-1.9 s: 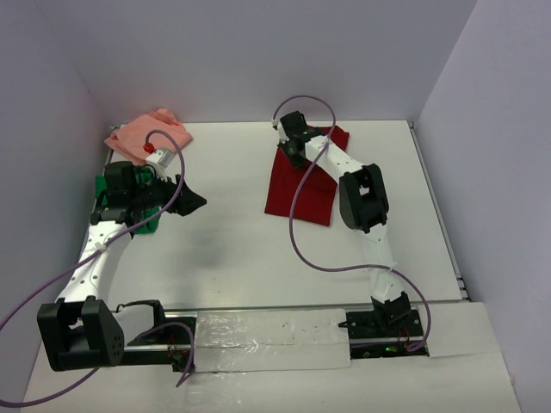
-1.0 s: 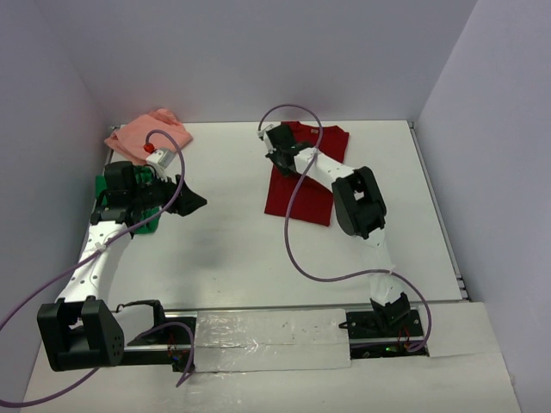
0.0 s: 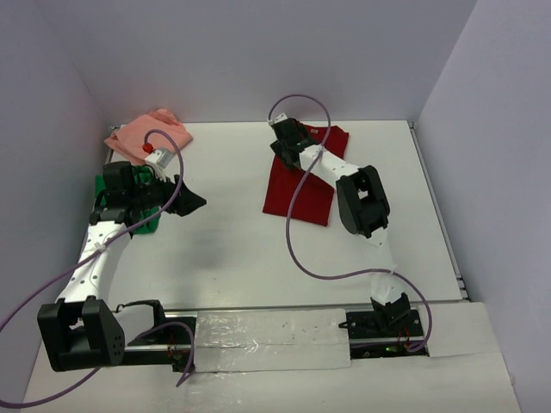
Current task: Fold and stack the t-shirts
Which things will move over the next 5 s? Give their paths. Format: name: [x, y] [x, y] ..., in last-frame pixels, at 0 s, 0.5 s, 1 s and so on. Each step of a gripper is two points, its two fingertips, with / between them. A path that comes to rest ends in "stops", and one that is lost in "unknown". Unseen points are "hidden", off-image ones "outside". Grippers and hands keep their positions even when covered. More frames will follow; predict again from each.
red t-shirt: [306, 174] [306, 174] [306, 174] [306, 174] [306, 173] [306, 174] [300, 190] [289, 208] [290, 201] [291, 194] [292, 191]
robot's right gripper: [294, 160]/[311, 149] [286, 187]/[303, 171] [305, 224]/[317, 206] [298, 231]/[306, 212] [296, 217]/[303, 200] [303, 209]/[303, 209] [291, 232]/[291, 232] [278, 248]/[278, 248] [296, 186]/[296, 186] [301, 162]/[301, 162] [301, 167]/[316, 150]

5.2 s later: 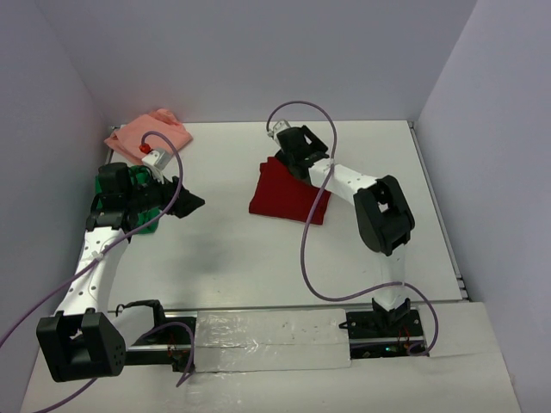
red t-shirt: [292, 191] [292, 191] [292, 191] [292, 191] [292, 191] [292, 191] [292, 191] [293, 190] [297, 185] [283, 181] [245, 168]
robot's left gripper: [189, 192]/[204, 200] [190, 192]/[204, 200] [190, 192]/[204, 200] [189, 192]/[204, 200] [192, 180]/[208, 187] [202, 184]/[217, 191] [201, 183]/[216, 191] [199, 180]/[215, 190] [199, 181]/[215, 190] [190, 176]/[208, 185] [174, 175]/[194, 183]
robot's right gripper: [304, 162]/[320, 146] [295, 168]/[303, 162] [304, 179]/[304, 179] [312, 190]/[316, 188] [302, 171]/[319, 159] [289, 234]/[297, 213] [293, 230]/[297, 210] [291, 212]/[297, 193] [303, 205]/[303, 205] [277, 194]/[277, 194] [248, 175]/[248, 174]

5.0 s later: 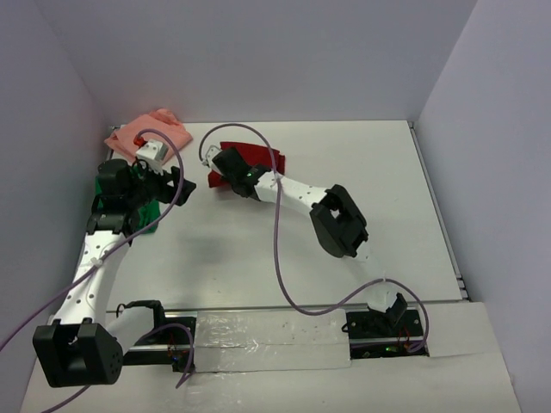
red t-shirt: [247, 167] [224, 174] [199, 182] [177, 197] [177, 201] stops
robot's left gripper: [174, 176]/[195, 183] [165, 179]/[187, 186] [150, 181]/[175, 186] [52, 144]/[93, 133] outside/[49, 129] [116, 159]/[148, 160] [153, 192]/[177, 192] [152, 198]/[176, 196] [151, 193]/[175, 191] stops
robot's right gripper: [249, 174]/[250, 174] [216, 190]/[216, 189] [195, 194]/[196, 193] [179, 216]/[179, 215] [178, 235]/[187, 212] [199, 156]/[220, 133] [322, 159]/[350, 150] [334, 177]/[363, 173] [338, 175]/[366, 173] [346, 189]/[373, 187] [357, 185]/[384, 188]

